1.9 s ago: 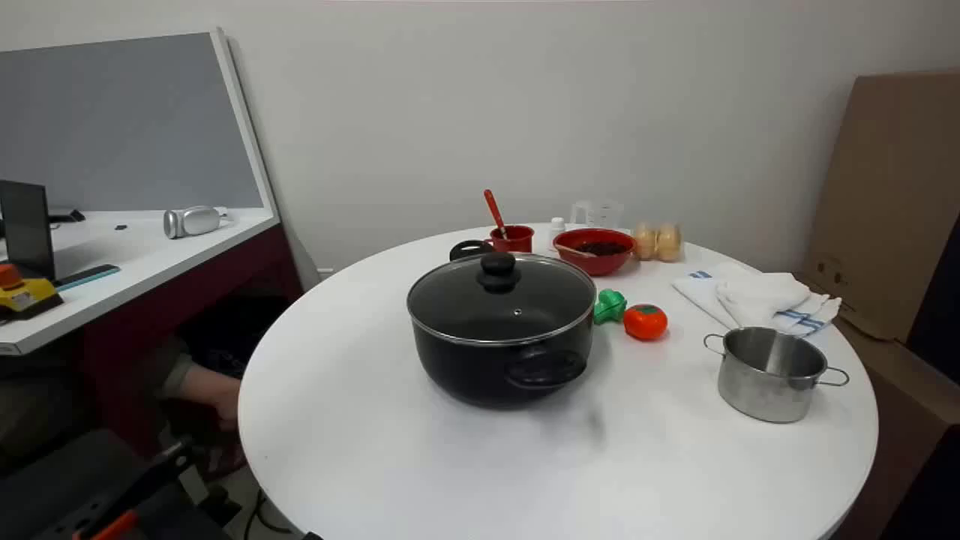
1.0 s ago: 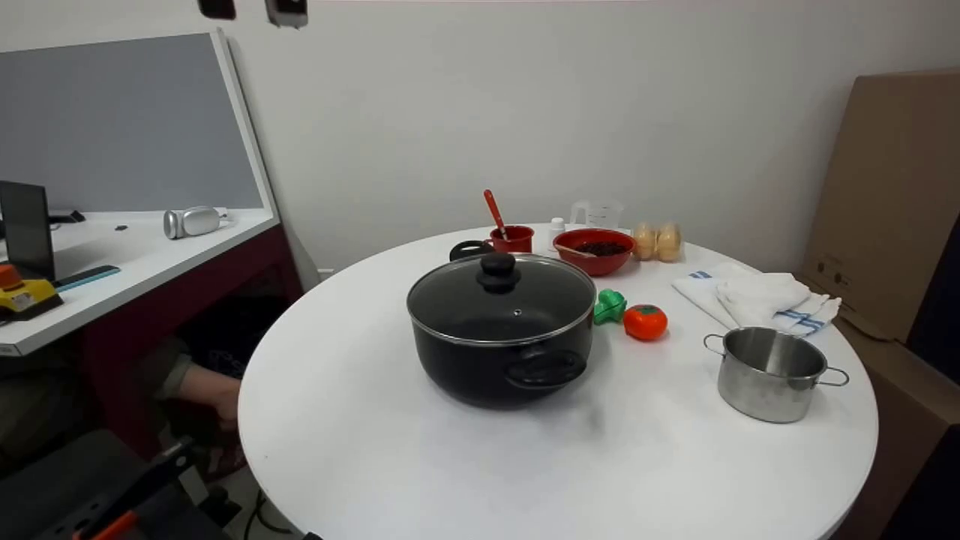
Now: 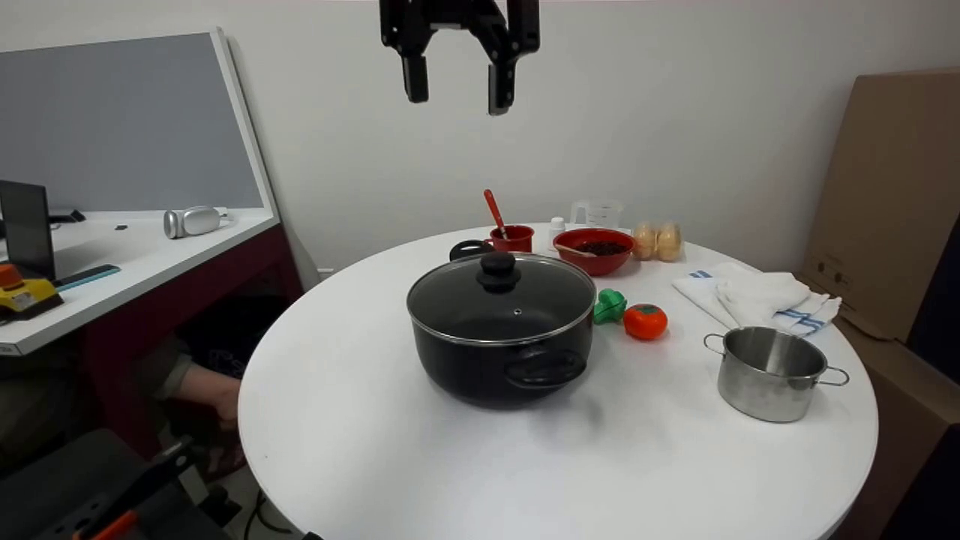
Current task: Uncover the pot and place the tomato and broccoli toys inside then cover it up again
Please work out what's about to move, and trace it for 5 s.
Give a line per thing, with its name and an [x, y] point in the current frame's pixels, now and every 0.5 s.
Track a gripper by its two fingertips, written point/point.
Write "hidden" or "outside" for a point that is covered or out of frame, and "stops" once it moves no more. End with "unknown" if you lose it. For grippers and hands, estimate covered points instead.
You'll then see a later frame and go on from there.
gripper: [499, 114]/[424, 104] [519, 128]/[447, 118] [544, 160]/[474, 150] [554, 215]/[492, 202] [539, 240]/[482, 227] [516, 262]/[462, 247] [510, 274]/[474, 266] [519, 276]/[473, 267] [530, 271]/[472, 262] [540, 261]/[490, 257] [525, 263]/[496, 260]

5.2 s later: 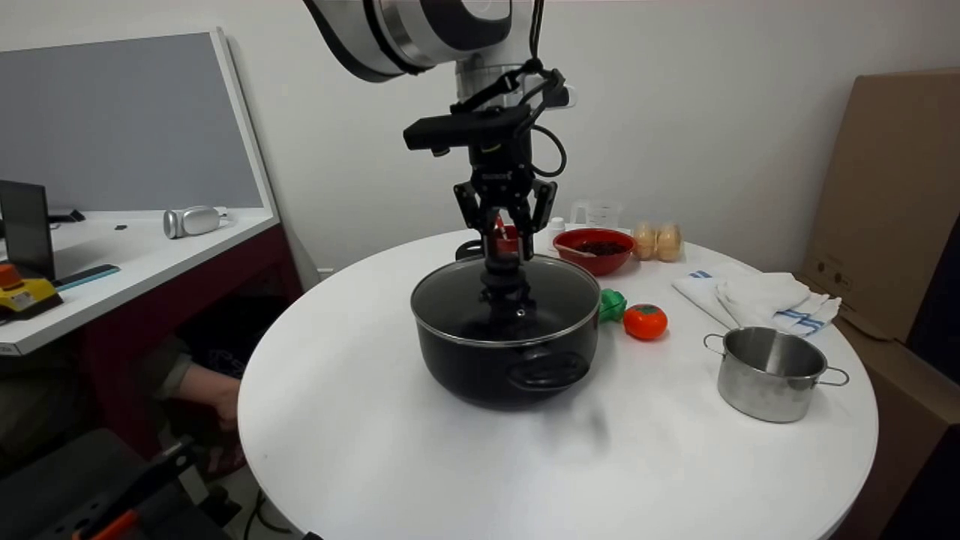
glass lid with black knob: [506, 297] [484, 262] [455, 208] [424, 224] [396, 228] [385, 230] [391, 255] [396, 281] [404, 306] [415, 318] [425, 320]
large black pot: [506, 328] [501, 330] [501, 330] [501, 330] [501, 330] [502, 330] [504, 331] [505, 331] [511, 334] [531, 341] [543, 345]
gripper: [524, 263]/[495, 260] [505, 232]/[477, 229] [477, 169]/[449, 168] [443, 201]/[419, 199] [411, 203]/[390, 203] [397, 199]/[376, 200] [398, 230]/[378, 230] [411, 256]/[390, 256] [418, 281]/[396, 280] [436, 293]/[412, 291] [451, 283]/[407, 280]

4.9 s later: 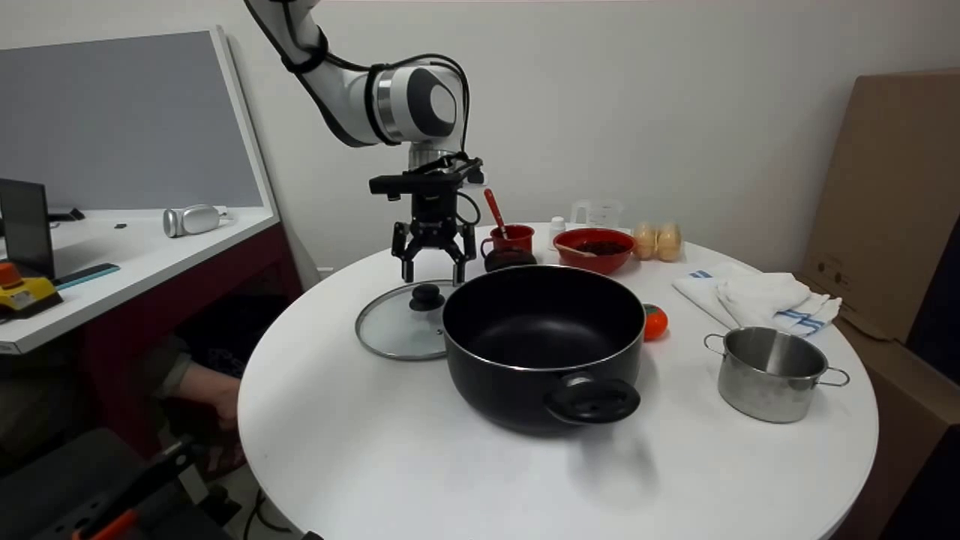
gripper: [455, 286]/[412, 284] [419, 243]/[374, 243] [448, 172]/[401, 174] [534, 136]/[480, 140] [630, 153]/[562, 152] [682, 178]/[609, 173] [679, 185]/[606, 179] [689, 225]/[622, 221] [716, 260]/[649, 253] [717, 269]/[652, 260] [678, 275]/[620, 263]

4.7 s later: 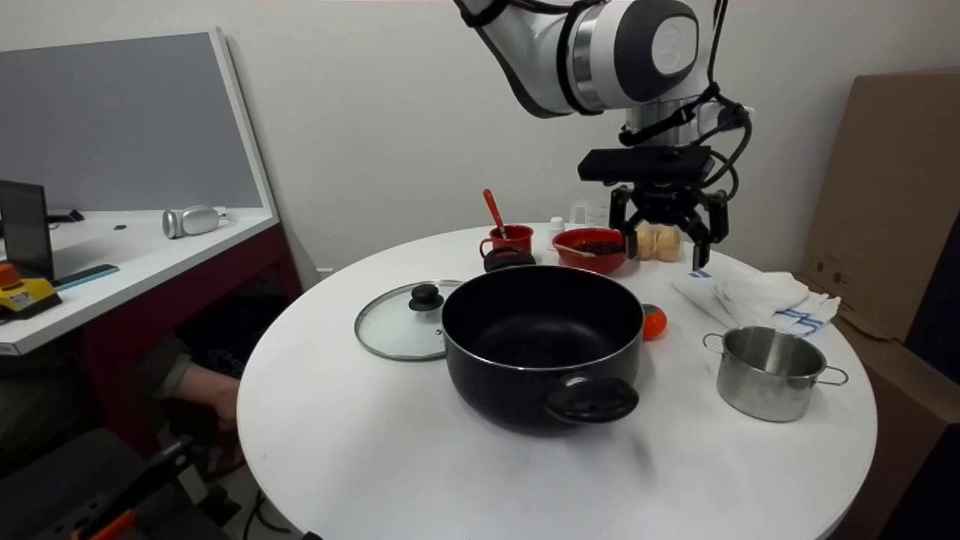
red toy tomato: [645, 322] [645, 322] [645, 322] [645, 322] [649, 322] [656, 315] [649, 262] [633, 202] [549, 212] [553, 222] [557, 233]
gripper: [695, 270]/[634, 260] [676, 290]/[618, 276] [671, 317]/[614, 301] [679, 318]/[622, 302] [678, 330]/[624, 315] [674, 327]/[635, 317] [680, 265]/[641, 259] [657, 205]/[617, 203] [567, 215]/[531, 213] [518, 213]/[480, 214] [541, 232]/[497, 233]

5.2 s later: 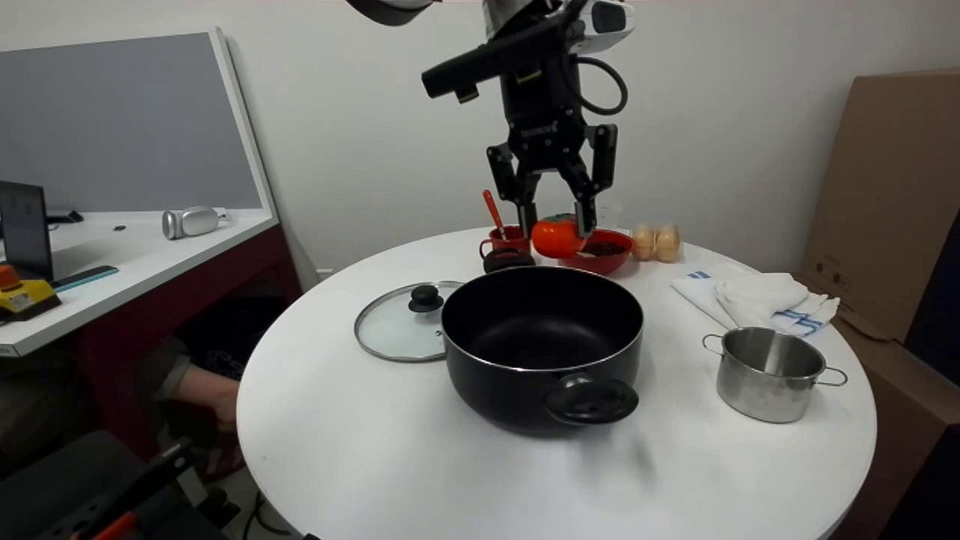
red toy tomato: [558, 237] [581, 276] [605, 315] [598, 328] [592, 342] [586, 354] stops
gripper: [585, 236]/[537, 238] [629, 273]/[581, 272] [628, 316]/[583, 313] [623, 345]/[580, 341] [625, 342]/[572, 338] [627, 325]/[565, 320] [639, 239]/[577, 236] [673, 192]/[612, 191] [691, 215]/[633, 210] [679, 231]/[625, 224] [649, 262]/[601, 250]

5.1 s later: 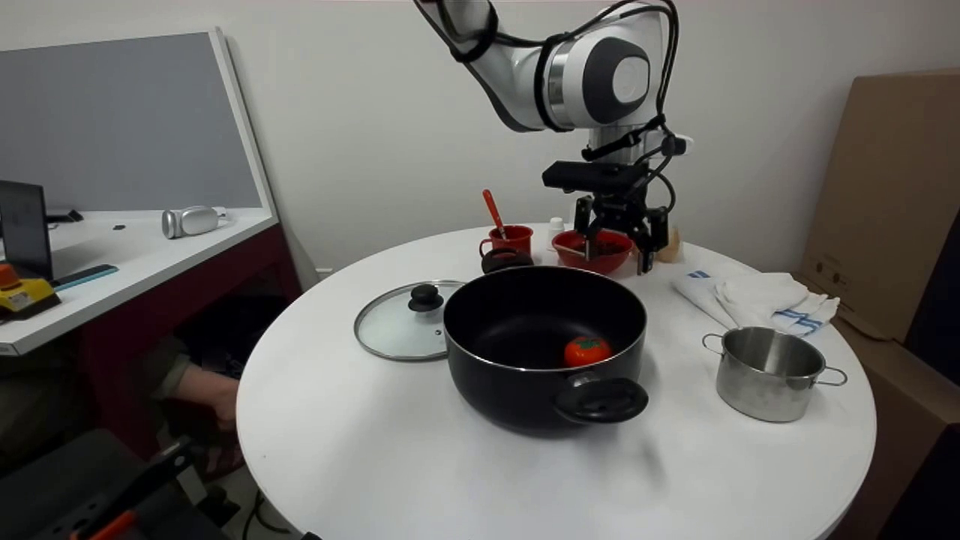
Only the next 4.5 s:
green toy broccoli: hidden hidden hidden hidden [594, 198] [566, 177] [518, 207] [532, 253] [564, 280] [564, 305]
gripper: [641, 274]/[594, 262] [628, 301]/[584, 287] [614, 303]/[594, 296] [612, 286]/[593, 280] [609, 211]/[589, 208] [581, 176]/[558, 174] [535, 201]/[509, 201] [556, 250]/[526, 250] [586, 274]/[555, 273] [578, 308]/[551, 306]

